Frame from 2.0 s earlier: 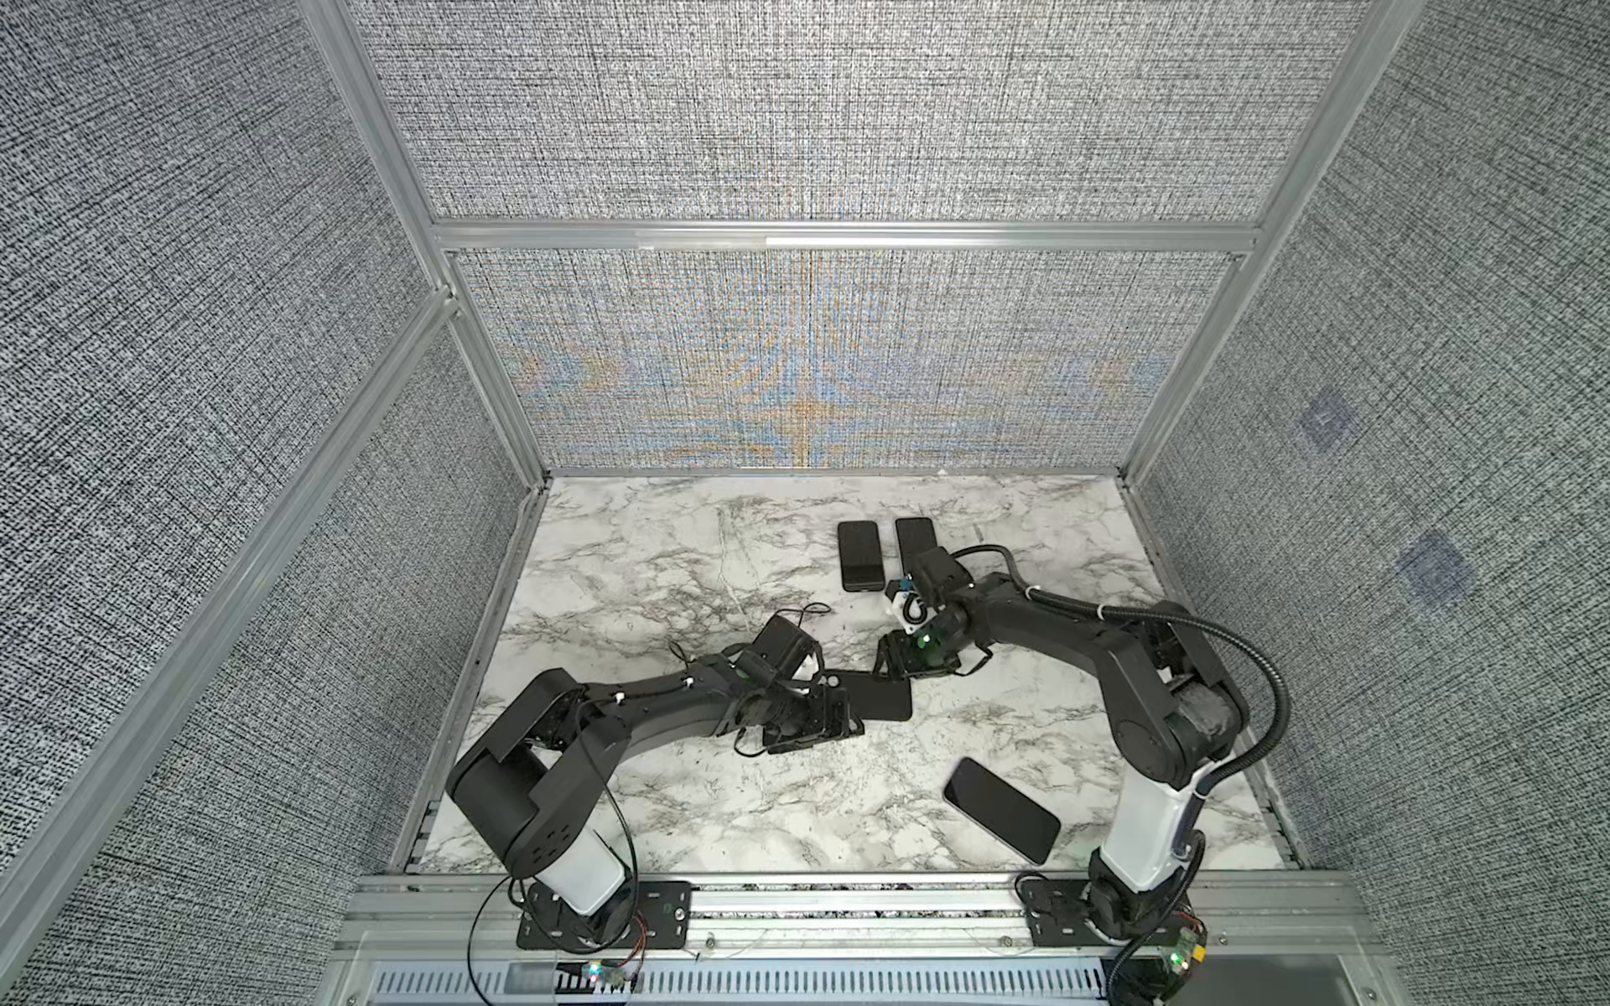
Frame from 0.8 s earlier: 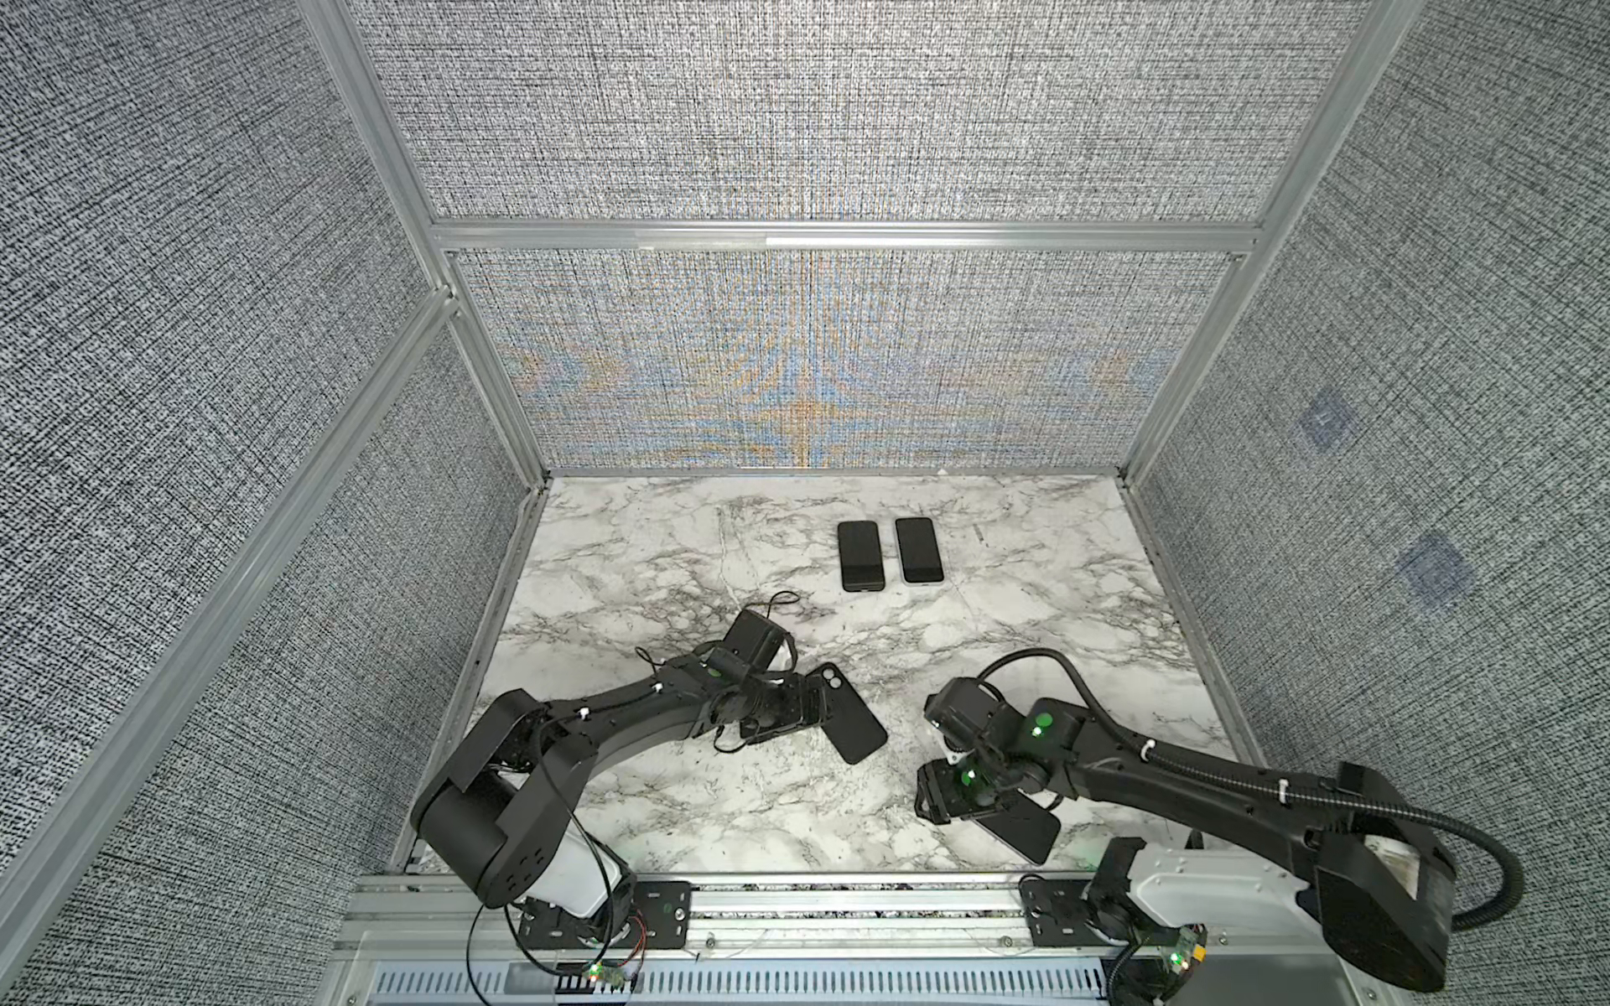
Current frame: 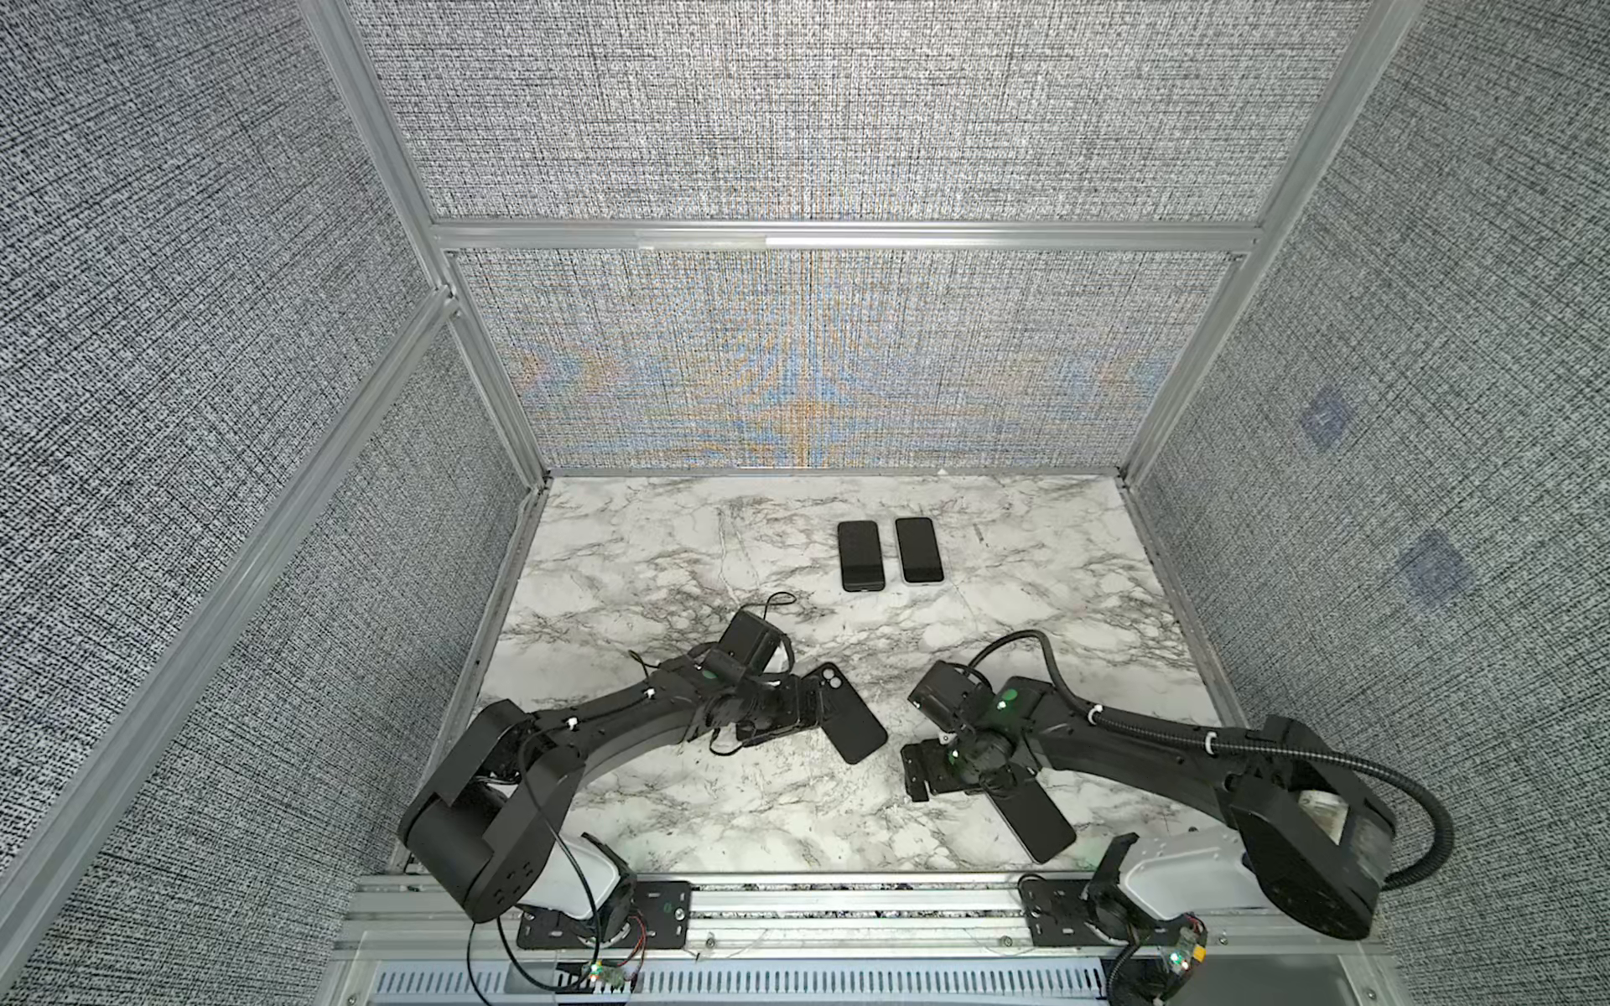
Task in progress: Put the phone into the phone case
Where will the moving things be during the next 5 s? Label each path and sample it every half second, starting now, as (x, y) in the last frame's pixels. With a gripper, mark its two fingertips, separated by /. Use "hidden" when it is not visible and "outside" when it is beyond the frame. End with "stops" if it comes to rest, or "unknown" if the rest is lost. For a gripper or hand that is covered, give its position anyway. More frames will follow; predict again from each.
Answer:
black smartphone: (1026, 807) (1034, 805) (1034, 805) (1036, 805) (1038, 805) (1024, 803) (1003, 793) (981, 778) (938, 755) (906, 745) (896, 749)
robot's right gripper: (910, 788)/(971, 781) (929, 751)/(993, 744) (975, 761)/(1043, 767) (989, 764)/(1055, 786) (997, 762)/(1061, 789) (984, 773)/(1045, 790) (971, 774)/(1024, 785) (948, 760)/(998, 759) (907, 729)/(952, 719) (864, 735)/(907, 721) (863, 740)/(915, 716)

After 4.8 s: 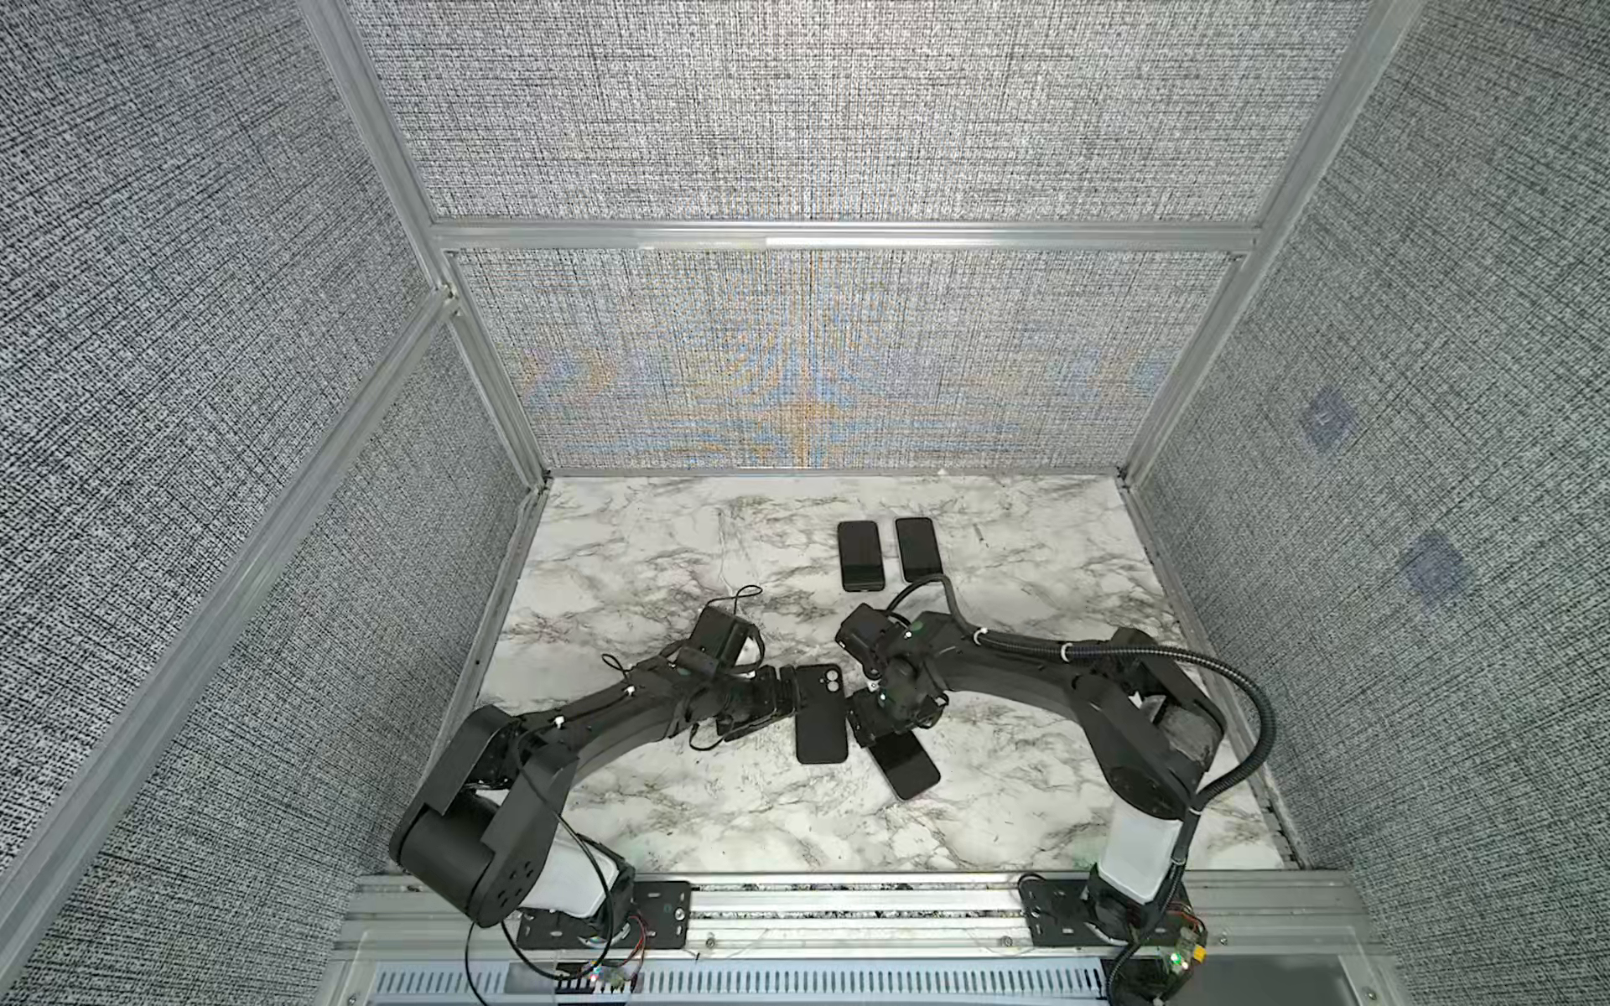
black smartphone: (896, 749) (896, 749) (896, 749) (899, 747) (898, 739) (888, 729) (882, 724) (876, 723) (874, 714) (875, 694) (884, 659)
robot's left gripper: (769, 721)/(813, 702) (768, 719)/(812, 701) (769, 719)/(813, 700) (768, 718)/(812, 700) (771, 709)/(815, 690) (786, 708)/(822, 690) (826, 697)/(844, 687) (839, 695)/(845, 691) (840, 692)/(842, 691) (841, 676)/(843, 674) (848, 643)/(849, 641)
robot's right gripper: (861, 737)/(905, 720) (872, 746)/(926, 720) (877, 764)/(931, 738) (886, 766)/(931, 742) (887, 759)/(927, 739) (873, 744)/(912, 724) (864, 737)/(901, 717) (860, 735)/(896, 714) (855, 736)/(894, 713) (881, 707)/(927, 699) (919, 670)/(941, 691)

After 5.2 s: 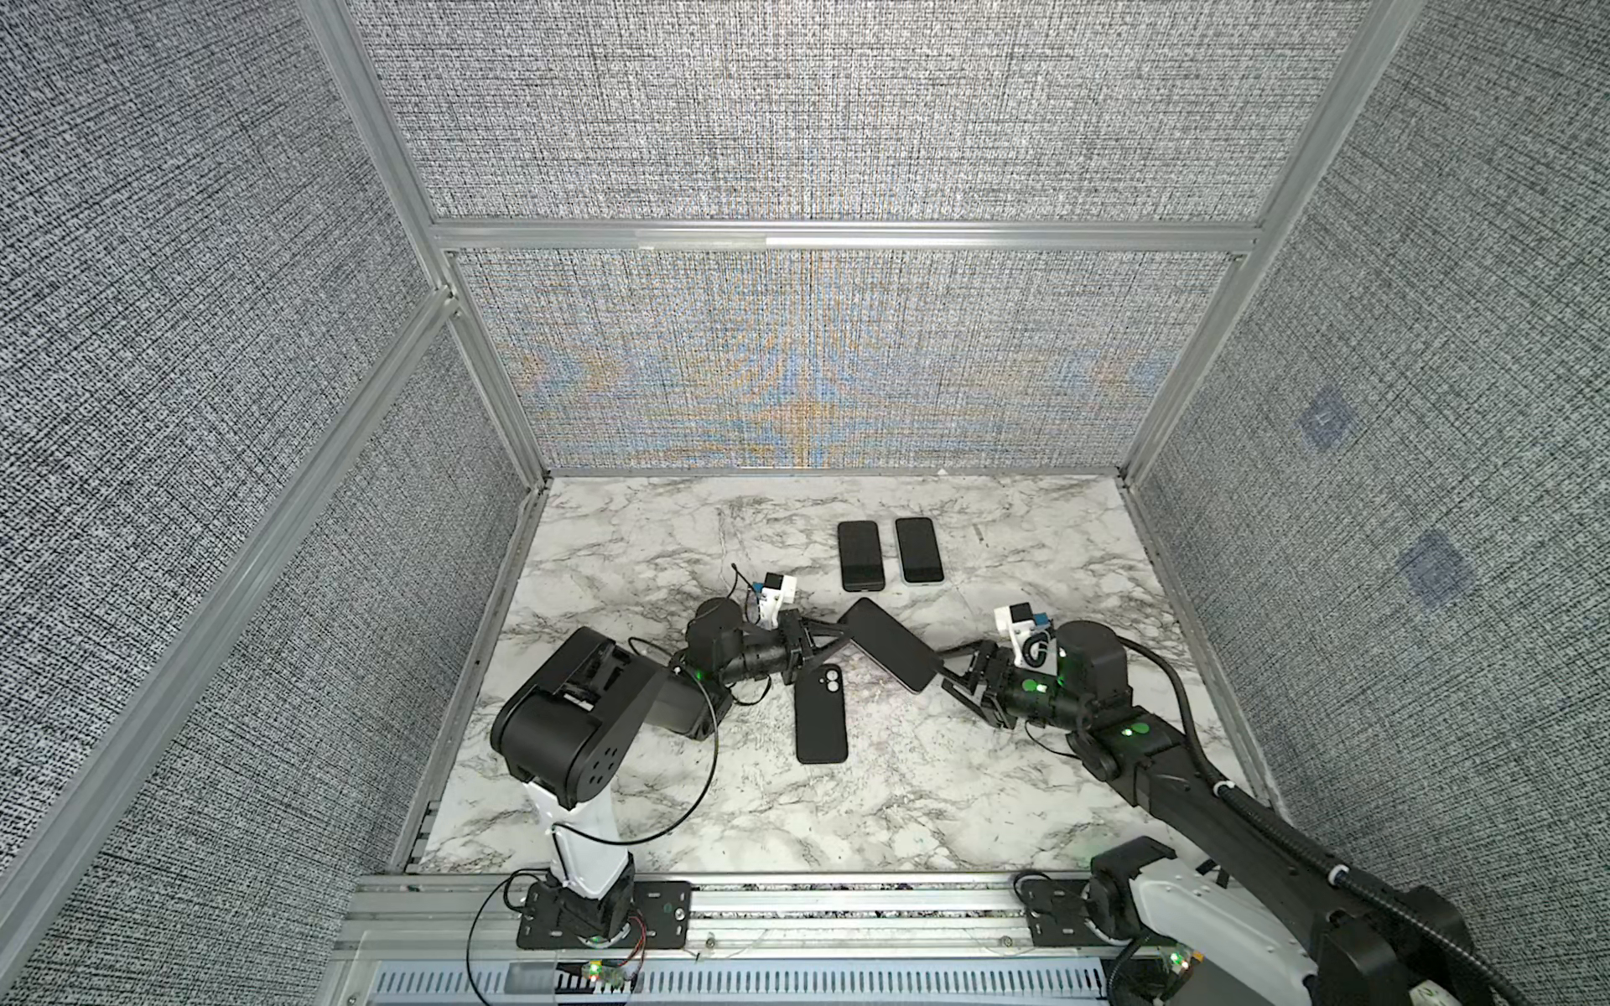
black smartphone: (888, 644) (890, 633) (893, 627) (901, 626) (913, 630) (923, 634) (924, 637) (930, 642) (927, 652) (891, 676) (868, 695)
robot's left gripper: (851, 635)/(852, 633) (853, 624)/(853, 622) (853, 621)/(854, 619) (846, 637)/(849, 625) (809, 628)/(839, 623) (799, 650)/(826, 669) (803, 658)/(818, 671) (803, 670)/(807, 673) (799, 678)/(799, 678) (769, 711)/(769, 711) (772, 721)/(780, 720)
robot's right gripper: (927, 660)/(941, 682) (929, 638)/(935, 653) (931, 637)/(933, 643) (937, 632)/(938, 634) (959, 632)/(960, 634) (965, 636)/(966, 638) (962, 643)/(963, 645) (969, 644)/(970, 646) (969, 652)/(970, 654) (933, 671)/(933, 673) (898, 683)/(899, 684)

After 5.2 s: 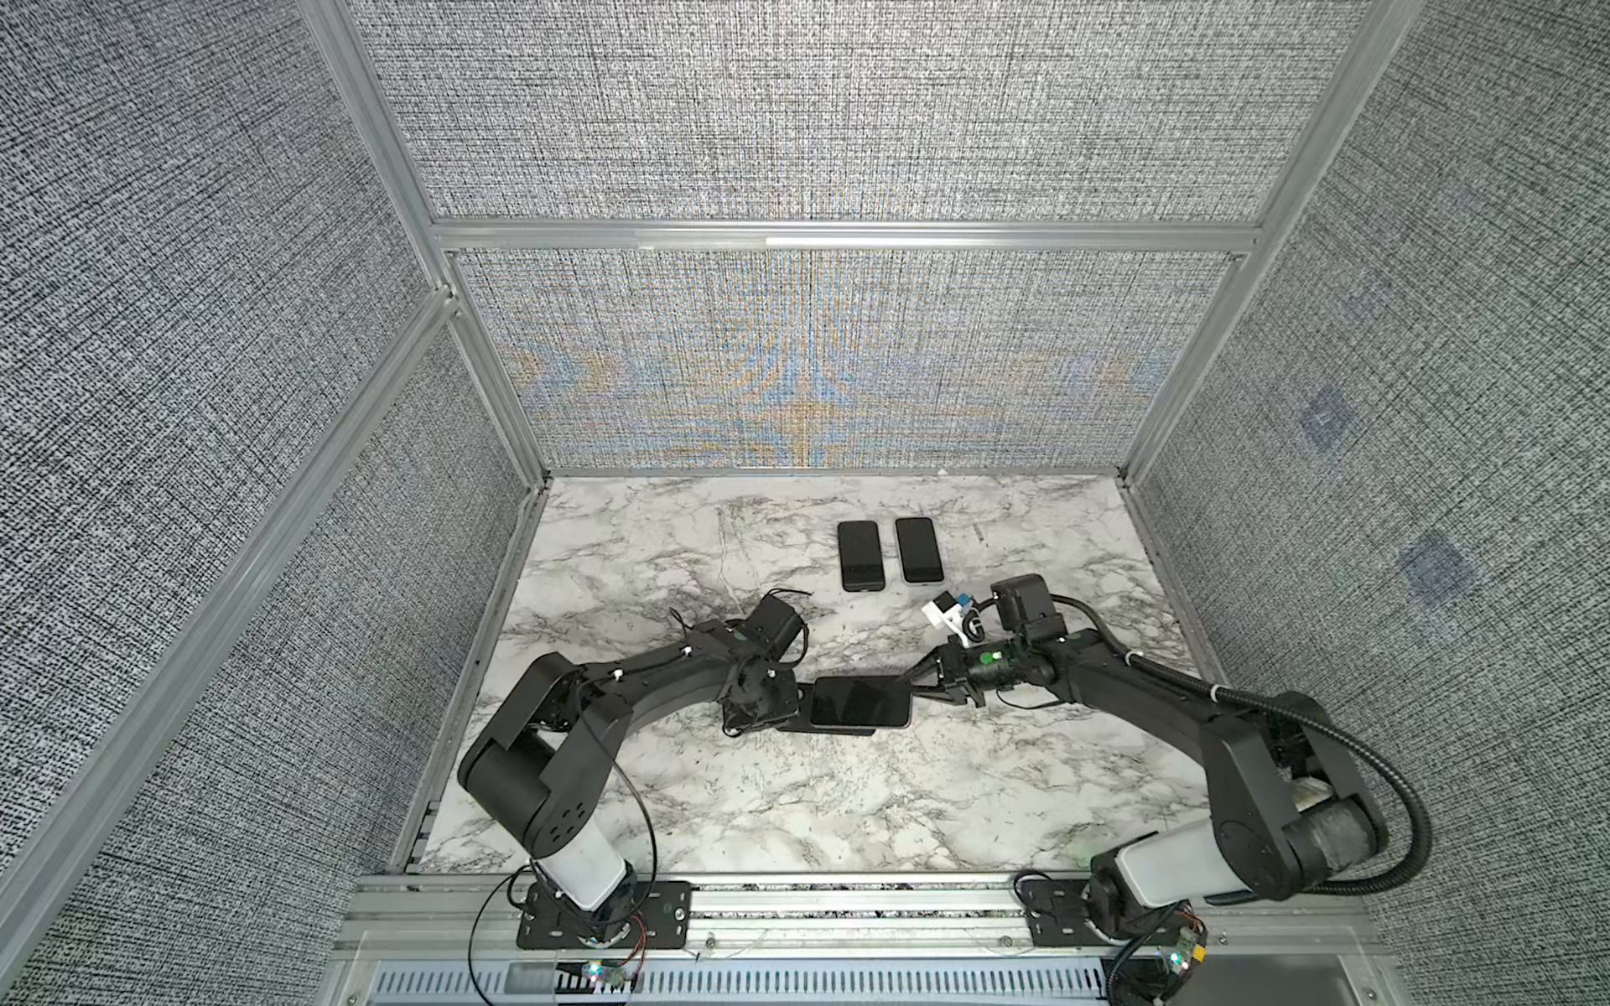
black smartphone: (860, 702) (851, 703) (846, 702) stops
robot's right gripper: (896, 685)/(898, 687) (885, 683)/(886, 685) (880, 683)/(882, 685) (877, 685)/(879, 686) (874, 690)/(875, 691) (866, 693)/(868, 695) (861, 693)/(863, 694) (860, 694)/(861, 695) (857, 697)/(859, 699) (856, 698)/(864, 703) (856, 695)/(879, 701)

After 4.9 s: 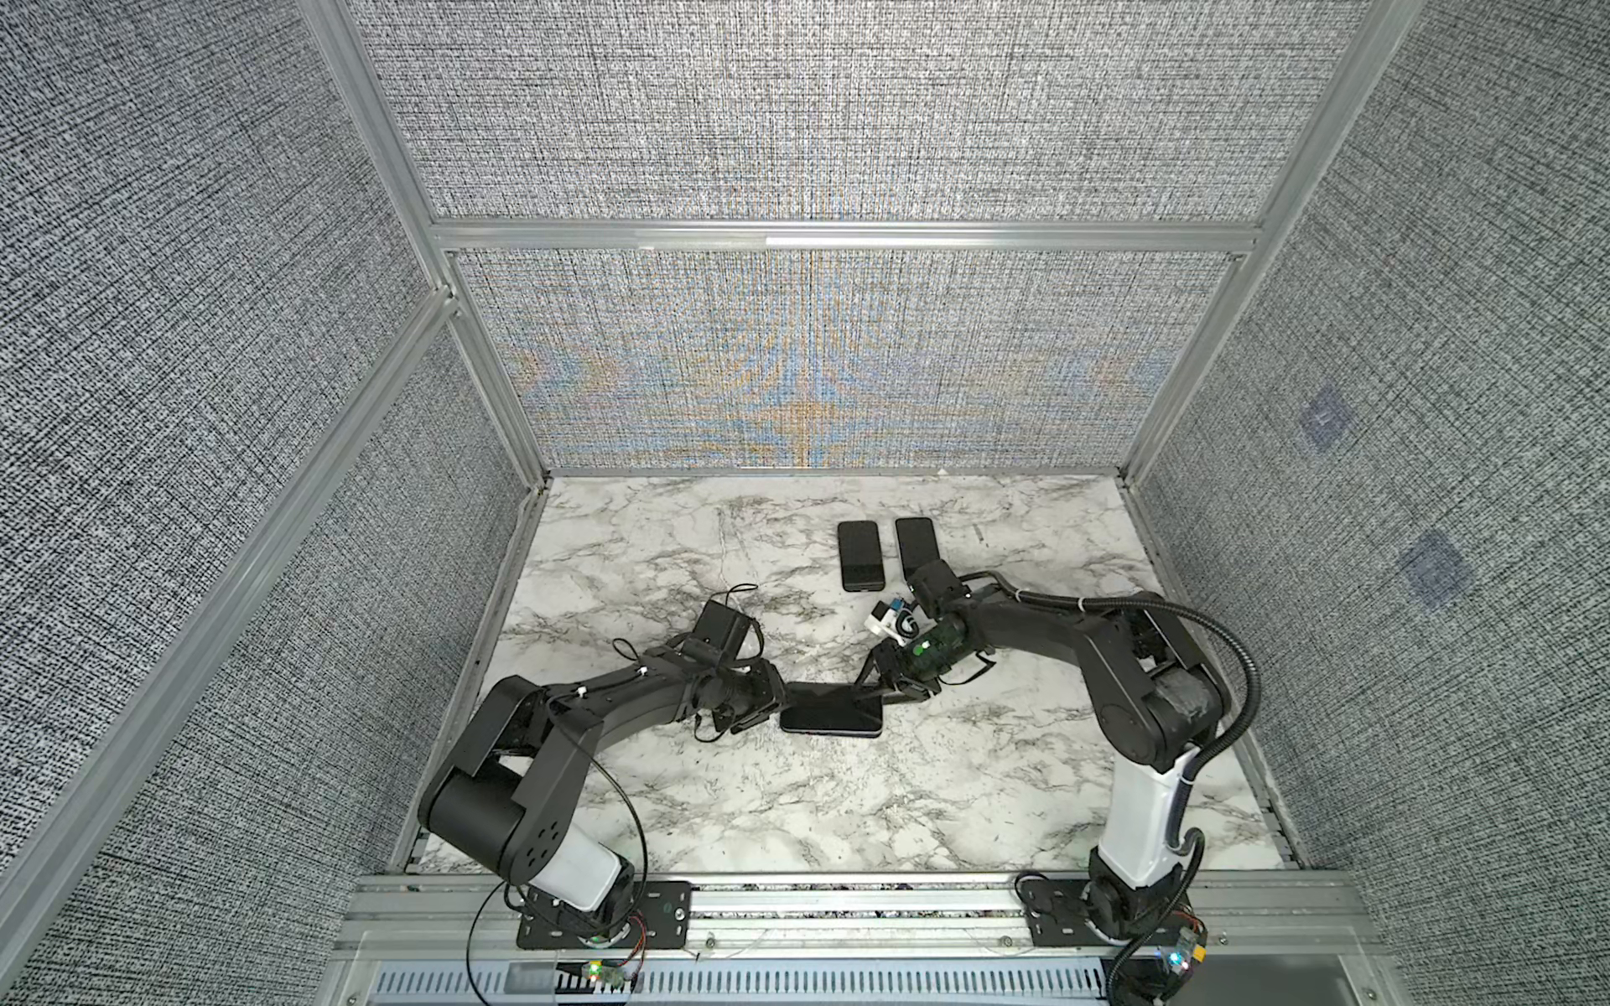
robot's right gripper: (854, 695)/(874, 702) (853, 697)/(882, 699) (858, 691)/(892, 687) (883, 720)/(907, 716) (882, 722)/(896, 720) stops

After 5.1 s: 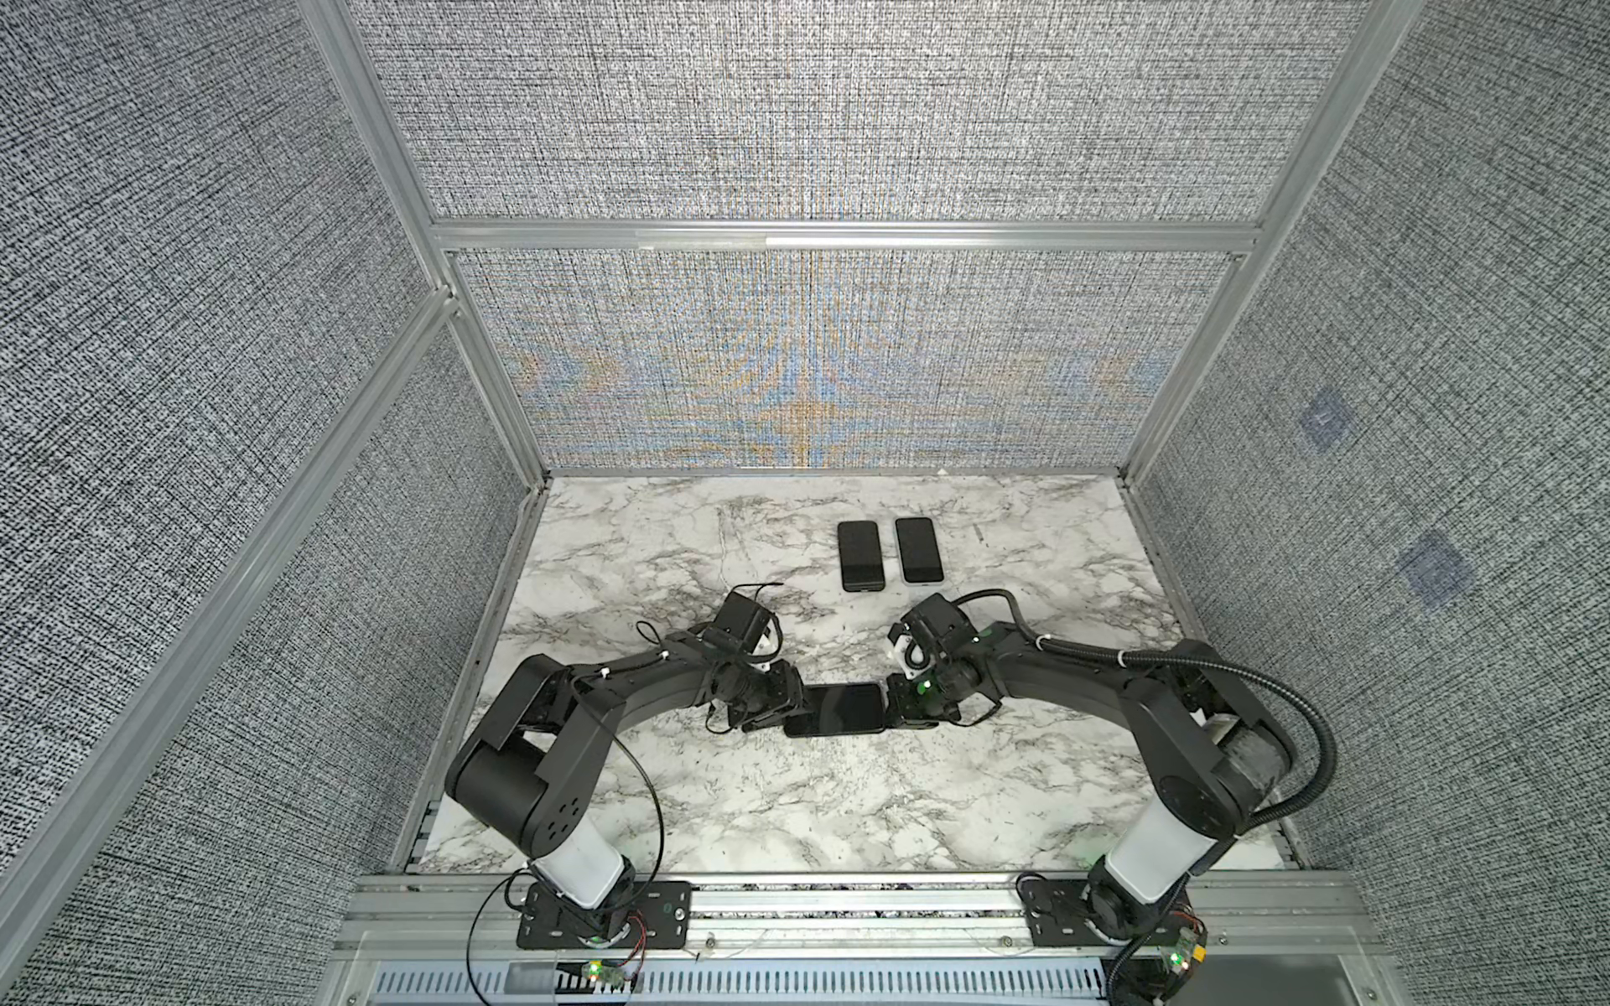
robot's left gripper: (786, 720)/(815, 708) (786, 719)/(815, 707) (791, 738)/(826, 727) (798, 742)/(834, 730) (805, 721)/(840, 709) (819, 706)/(851, 695) (830, 760)/(855, 749) stops
robot's right gripper: (884, 729)/(886, 729) (886, 724)/(888, 724) (863, 673)/(883, 669) (853, 686)/(871, 682) (864, 711)/(879, 708) (878, 735)/(893, 733) (893, 744)/(904, 743) (886, 749)/(894, 748) stops

